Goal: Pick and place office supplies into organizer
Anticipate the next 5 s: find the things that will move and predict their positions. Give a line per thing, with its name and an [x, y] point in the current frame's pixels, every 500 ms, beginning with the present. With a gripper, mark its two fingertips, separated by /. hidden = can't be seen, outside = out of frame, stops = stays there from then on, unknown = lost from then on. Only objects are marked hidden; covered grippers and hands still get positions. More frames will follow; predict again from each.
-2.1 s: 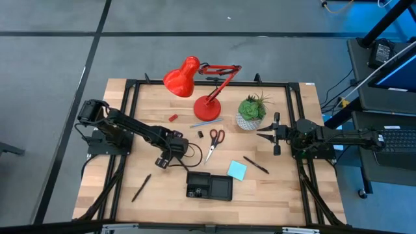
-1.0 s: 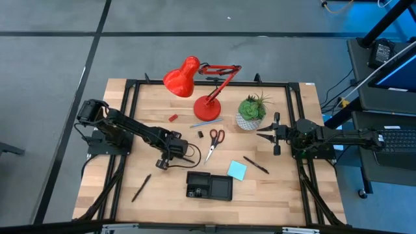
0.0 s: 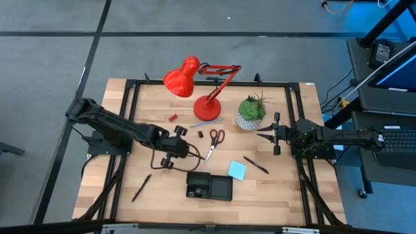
black pen: [192, 154] [197, 157] [198, 157] [199, 162] [201, 166] [203, 165] [200, 160] stops
robot's left gripper: [185, 149]/[184, 151] [193, 145]/[192, 146] [196, 148]/[195, 148] [200, 154]/[198, 154] [202, 159]/[200, 157] [203, 163]/[202, 162] [203, 164]/[202, 163] [190, 134]/[192, 136] [182, 131]/[182, 133] [178, 129]/[178, 130] [174, 126]/[175, 127]

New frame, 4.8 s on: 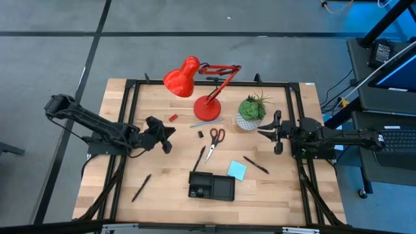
robot's right gripper: [258, 131]/[258, 128] [257, 128]/[257, 125] [237, 128]/[237, 124] [219, 131]/[218, 126] [211, 137]/[208, 127] [210, 147]/[205, 139] [207, 152]/[202, 145] [205, 156]/[199, 149] [206, 155]/[200, 149] [208, 155]/[203, 148] [209, 155]/[205, 150]

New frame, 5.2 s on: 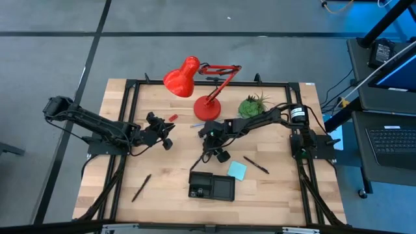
black pen: [198, 160] [197, 158] [197, 155] [199, 152] [198, 150] [199, 144] [200, 142] [203, 152] [207, 165] [207, 170] [204, 174]
robot's right gripper: [209, 155]/[206, 151] [208, 152]/[206, 150] [206, 151]/[206, 149] [207, 149]/[206, 148] [207, 148]/[206, 146] [206, 142]/[205, 141] [210, 138]/[209, 137] [214, 145]/[213, 144] [218, 162]/[217, 162] [215, 167]/[214, 167] [213, 170]/[212, 171]

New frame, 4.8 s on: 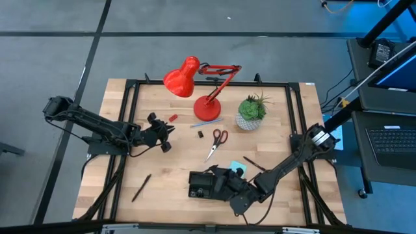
black pen: [205, 172] [204, 177] [203, 178] stops
robot's right gripper: [212, 168]/[211, 169] [212, 174]/[211, 175] [212, 177]/[211, 177] [212, 177]/[211, 177] [212, 178]/[210, 179] [211, 179]/[208, 179] [218, 178]/[216, 174] [229, 171]/[228, 166] [234, 161]/[234, 155] [238, 159]/[237, 153] [238, 159]/[238, 153]

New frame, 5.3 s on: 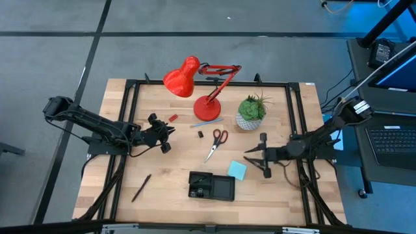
robot's left gripper: [175, 128]/[176, 130] [175, 128]/[176, 130] [175, 124]/[178, 129] [175, 124]/[178, 129] [177, 127]/[179, 132] [182, 134]/[183, 140] [161, 159]/[164, 164] [152, 174]/[156, 178] [147, 171]/[151, 175] [152, 170]/[155, 175] [148, 173]/[151, 177]
robot's right gripper: [245, 159]/[244, 153] [249, 151]/[249, 145] [246, 144]/[246, 138] [250, 133]/[251, 128] [257, 132]/[257, 126] stops

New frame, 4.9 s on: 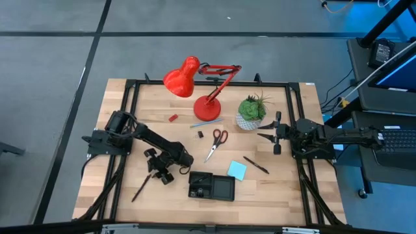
black pen: [141, 188] [140, 188] [139, 187] [138, 186] [152, 178] [153, 177] [154, 177] [155, 176] [155, 176] [162, 165] [176, 144]
robot's left gripper: [149, 173]/[152, 177] [144, 177]/[147, 182] [146, 179]/[148, 181] [147, 179]/[148, 180] [159, 171]/[160, 171] [160, 173]/[160, 173] [161, 171]/[164, 175] [161, 171]/[163, 174] [162, 171]/[162, 172] [168, 165]/[168, 166] [178, 153]/[179, 154]

